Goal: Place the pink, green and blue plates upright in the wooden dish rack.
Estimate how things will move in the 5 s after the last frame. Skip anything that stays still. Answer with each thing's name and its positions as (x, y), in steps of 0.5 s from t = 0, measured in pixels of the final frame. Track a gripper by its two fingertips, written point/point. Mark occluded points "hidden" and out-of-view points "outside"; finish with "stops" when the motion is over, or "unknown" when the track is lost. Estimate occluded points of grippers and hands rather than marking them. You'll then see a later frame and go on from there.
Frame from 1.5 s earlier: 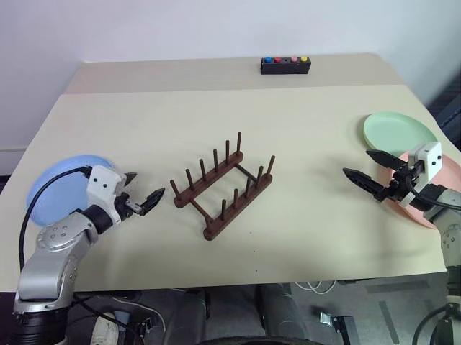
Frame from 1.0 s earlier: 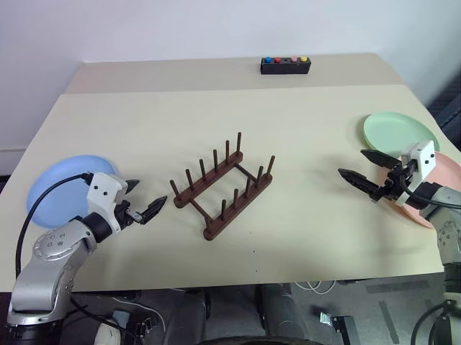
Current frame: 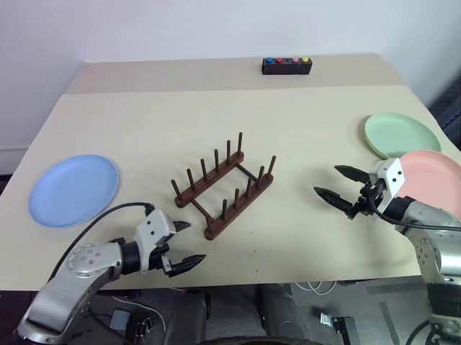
wooden dish rack: (223, 190) (244, 183) (264, 175) (285, 172) (289, 170) (289, 170) (289, 170) (287, 166) (285, 160) (284, 155) (284, 155)
left gripper: (191, 225)/(206, 255) (209, 212)/(220, 236) (227, 200)/(234, 216) (244, 190)/(248, 202) (247, 186)/(250, 201) (239, 184)/(242, 208) (225, 216)/(227, 218) (242, 206)/(244, 208) (248, 191)/(249, 193) (247, 180)/(249, 183) (256, 201)/(257, 203)
right gripper: (334, 167)/(313, 188) (335, 176)/(314, 197) (336, 186)/(314, 206) (340, 197)/(318, 217) (343, 200)/(319, 221) (338, 201)/(318, 219) (321, 213)/(318, 216) (321, 199)/(318, 201) (317, 187)/(315, 189) (315, 180)/(313, 181) (381, 174)/(346, 194)

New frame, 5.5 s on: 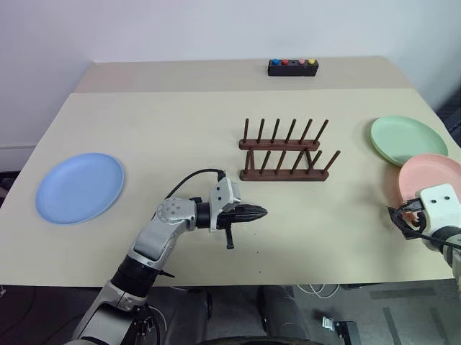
pink plate: (437, 194) (438, 195) (432, 121) (354, 62) (338, 92) (339, 98) (339, 106) (338, 122) (336, 127) stops
green plate: (408, 142) (411, 143) (411, 143) (411, 143) (411, 143) (411, 143) (411, 143) (411, 143) (411, 143) (411, 143) (417, 141)
left gripper: (266, 211)/(267, 213) (266, 209)/(268, 211) (270, 206)/(271, 208) (261, 198)/(263, 201) (255, 198)/(256, 200) (256, 198)/(257, 201) (256, 195)/(257, 197) (256, 194)/(257, 196) (256, 194)/(257, 196) stops
right gripper: (418, 198)/(388, 207) (411, 200)/(400, 204) (400, 148)/(395, 151) (351, 84)/(347, 86) (346, 101)/(343, 103) (350, 101)/(346, 103) (352, 104)/(348, 106) (373, 107)/(363, 109) (425, 110)/(401, 115) (421, 144)/(393, 154) (409, 155)/(394, 160)

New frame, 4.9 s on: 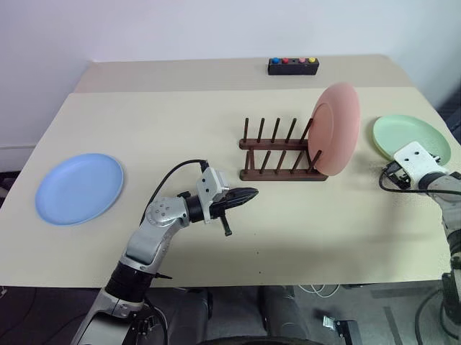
green plate: (411, 143) (432, 125) (434, 43) (357, 57) (304, 80) (300, 103) (298, 117) (297, 129) stops
left gripper: (257, 190)/(259, 192) (254, 190)/(255, 192) (249, 189)/(250, 191) (246, 191)/(248, 194) (240, 191)/(242, 193) (236, 190)/(238, 192) (236, 190)/(238, 192) (236, 190)/(238, 192) (235, 188)/(236, 190) (170, 153)/(188, 161) (65, 157)/(94, 158)
right gripper: (412, 155)/(393, 161) (403, 145)/(398, 148) (405, 81)/(401, 84) (349, 90)/(344, 93) (310, 106)/(305, 108) (307, 120)/(302, 122) (310, 122)/(299, 129) (313, 115)/(296, 134) (330, 96)/(305, 127) (291, 99)/(272, 142) (242, 117)/(233, 164)

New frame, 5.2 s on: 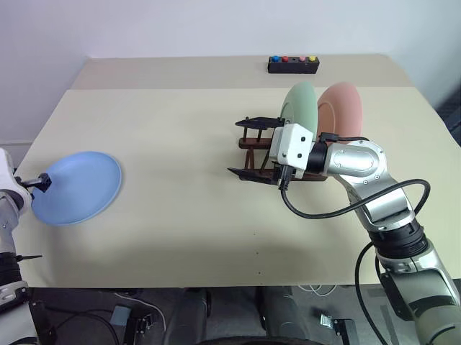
blue plate: (79, 189) (91, 177) (147, 113) (216, 68) (242, 63) (239, 64) (230, 62) (223, 59) (249, 86) (251, 102) (253, 118)
left gripper: (23, 185)/(48, 178) (49, 182)/(55, 182) (105, 108)/(108, 112) (169, 51)/(172, 55) (194, 43)/(197, 46) (133, 30)/(154, 27) (71, 38)/(113, 31) (157, 145)/(185, 163) (193, 170)/(214, 195) stops
right gripper: (235, 124)/(228, 169) (236, 134)/(229, 177) (240, 120)/(230, 164) (242, 99)/(232, 143) (240, 108)/(237, 128) (235, 118)/(237, 123) (230, 114)/(229, 120) (227, 101)/(219, 108) (250, 104)/(244, 107) (252, 112)/(245, 115) (258, 112)/(242, 119)

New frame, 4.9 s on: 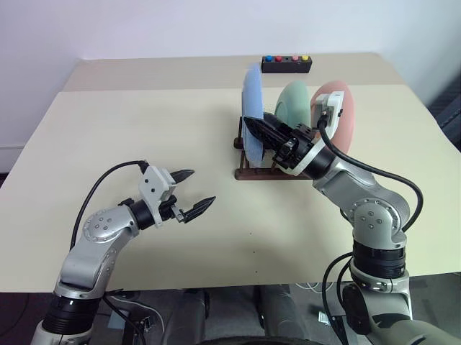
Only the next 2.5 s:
blue plate: (253, 115) (255, 127) (256, 127) (261, 128) stops
left gripper: (195, 171)/(216, 197) (195, 170)/(217, 196) (198, 168)/(219, 194) (202, 167)/(223, 193) (191, 170)/(211, 193) (178, 173)/(200, 193)
right gripper: (256, 113)/(243, 118) (264, 108)/(238, 121) (281, 99)/(254, 119) (353, 78)/(318, 112) (386, 161)/(357, 185) (378, 171)/(350, 189)

